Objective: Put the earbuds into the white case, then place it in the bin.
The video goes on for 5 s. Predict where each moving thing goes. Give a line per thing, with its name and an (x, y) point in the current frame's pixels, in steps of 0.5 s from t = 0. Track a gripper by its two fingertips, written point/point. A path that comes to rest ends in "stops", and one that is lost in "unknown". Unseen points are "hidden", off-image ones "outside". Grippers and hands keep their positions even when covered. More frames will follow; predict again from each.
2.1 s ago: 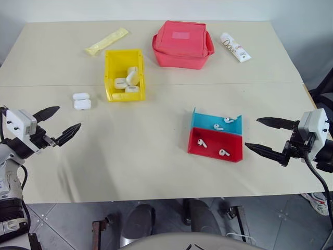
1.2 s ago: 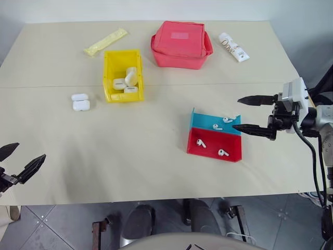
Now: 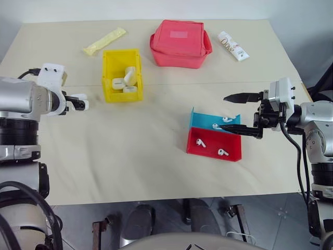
white earbud charging case: (80, 102) (83, 101) (86, 100) (86, 97) (93, 92) (144, 99) (173, 127) (178, 131) (179, 136) stops
white earbud: (223, 153) (225, 153) (226, 153) (227, 153) (226, 153) (226, 153) (228, 154) stops
white earbud: (227, 120) (229, 120) (231, 121) (231, 121) (231, 120) (231, 120) (233, 121) (235, 122) (235, 122) hidden hidden
left gripper: (72, 100)/(85, 106) (75, 103)/(91, 106) (78, 104)/(96, 105) (79, 102)/(96, 103) (87, 94)/(103, 101) (142, 94)/(152, 114) (173, 119)/(178, 144) (176, 122)/(182, 147) (178, 127)/(183, 152) stops
right gripper: (223, 99)/(219, 126) (223, 99)/(219, 126) (223, 100)/(219, 126) (224, 101)/(219, 127) (226, 104)/(221, 131) (232, 115)/(225, 141) (242, 142)/(230, 166) (237, 147)/(228, 163) (232, 149)/(225, 162) (229, 148)/(222, 161) (229, 149)/(224, 161)

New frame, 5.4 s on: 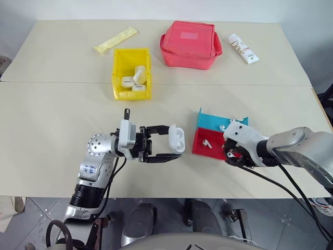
white earbud charging case: (177, 139) (176, 138) (175, 138) (178, 138) (183, 133) (183, 129) (184, 129) (186, 126) (182, 115) (172, 111) (162, 108)
white earbud: (230, 155) hidden hidden (210, 123) (195, 123) (188, 118) (188, 118) (192, 119) (186, 109) (176, 105) (166, 103)
left gripper: (175, 130)/(182, 155) (175, 129)/(181, 155) (174, 129)/(180, 155) (177, 130)/(182, 155) (182, 124)/(186, 150) (182, 121)/(188, 147) (183, 120)/(189, 146) (185, 118)/(189, 143) (180, 108)/(187, 133) (170, 104)/(178, 128) (160, 103)/(169, 125)
right gripper: (229, 150)/(225, 161) (228, 151)/(225, 159) (227, 153)/(225, 157) (212, 124)/(208, 132) (193, 118)/(190, 126) (186, 112)/(183, 121) (186, 113)/(183, 122) (191, 116)/(187, 128) (190, 117)/(182, 142) (257, 137)/(241, 158) (288, 150)/(269, 166)

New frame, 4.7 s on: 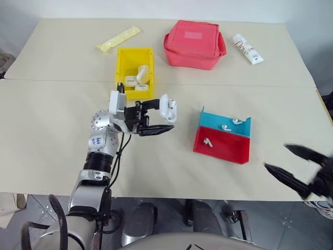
white earbud charging case: (168, 109) (163, 109) (165, 113) (166, 117) (165, 122) (163, 124) (162, 124) (163, 123) (170, 113) (173, 107) (172, 108)
white earbud: (172, 104) (166, 104) (168, 108) (169, 112) (169, 117) (167, 119) (166, 119) (167, 118) (174, 108) (178, 102) (177, 103)
white earbud: (237, 122) (235, 121) (234, 120) (233, 120) (231, 119) hidden hidden hidden (201, 105) (182, 109) (177, 110)
left gripper: (166, 103)/(174, 127) (161, 104)/(170, 127) (163, 108)/(172, 130) (164, 112)/(174, 134) (163, 116)/(172, 139) (162, 117)/(169, 141) (161, 117)/(169, 141) (162, 116)/(170, 140) (168, 107)/(177, 131) (172, 102)/(180, 125) (171, 103)/(179, 126)
right gripper: (284, 145)/(264, 165) (279, 141)/(263, 156) (257, 118)/(246, 131) (243, 108)/(236, 120) (236, 109)/(229, 120) (231, 110)/(225, 120) (228, 109)/(224, 116) (222, 106)/(220, 111) (199, 101)/(196, 108) (182, 105)/(178, 112) (176, 105)/(172, 112)

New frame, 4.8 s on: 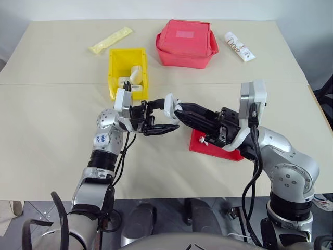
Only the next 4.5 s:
white earbud charging case: (172, 108) (171, 109) (176, 113) (171, 111) (174, 115) (183, 117) (187, 121) (177, 96) (141, 56) (130, 69)
white earbud: (177, 103) (176, 104) (181, 108) (175, 106) (178, 110) hidden hidden hidden hidden hidden
white earbud: (178, 109) (174, 111) (179, 118) (175, 116) (177, 120) (187, 122) hidden hidden hidden hidden
left gripper: (171, 103)/(180, 126) (170, 104)/(179, 127) (174, 108)/(183, 132) (169, 106)/(176, 129) (173, 109)/(178, 133) (181, 107)/(184, 130) (185, 110)/(186, 132) (173, 87)/(180, 108) (133, 52)/(147, 65) (142, 62)/(157, 85)
right gripper: (178, 104)/(174, 111) (173, 106)/(170, 114) (178, 113)/(175, 121) (178, 110)/(173, 129) (193, 117)/(186, 134) (190, 107)/(188, 113) (184, 110)/(183, 113) (226, 112)/(223, 119) (243, 105)/(235, 127) (241, 105)/(233, 128)

